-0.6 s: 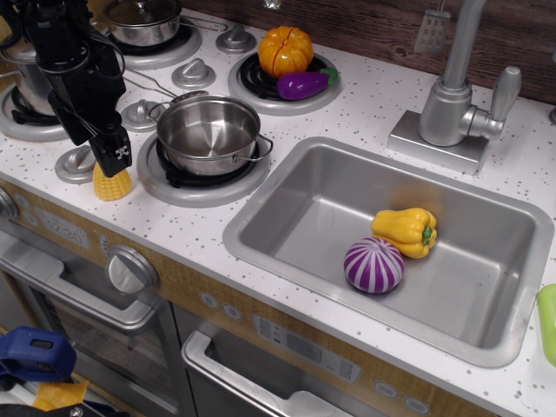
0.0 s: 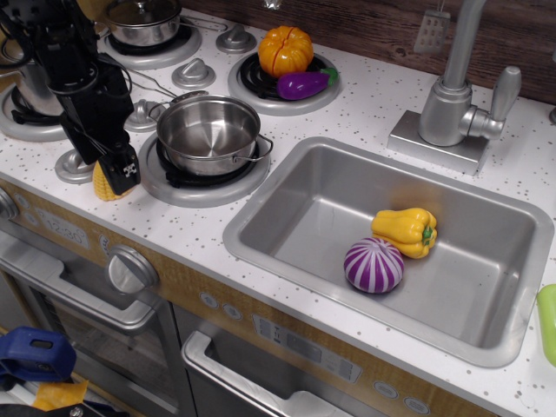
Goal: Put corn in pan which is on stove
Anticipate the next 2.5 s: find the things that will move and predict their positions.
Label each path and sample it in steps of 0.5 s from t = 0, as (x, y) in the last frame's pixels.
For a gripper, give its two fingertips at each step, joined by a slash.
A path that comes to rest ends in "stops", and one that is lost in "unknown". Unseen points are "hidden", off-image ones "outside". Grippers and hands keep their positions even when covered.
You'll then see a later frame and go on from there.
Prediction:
yellow toy corn: (112, 180) (112, 177) (99, 150) (138, 95) (193, 97) (215, 115)
black robot gripper: (124, 190)/(90, 162) (117, 186)/(95, 167) (104, 157)/(83, 140) (146, 103)/(122, 85) (199, 105)/(175, 87) (221, 123)/(196, 103)

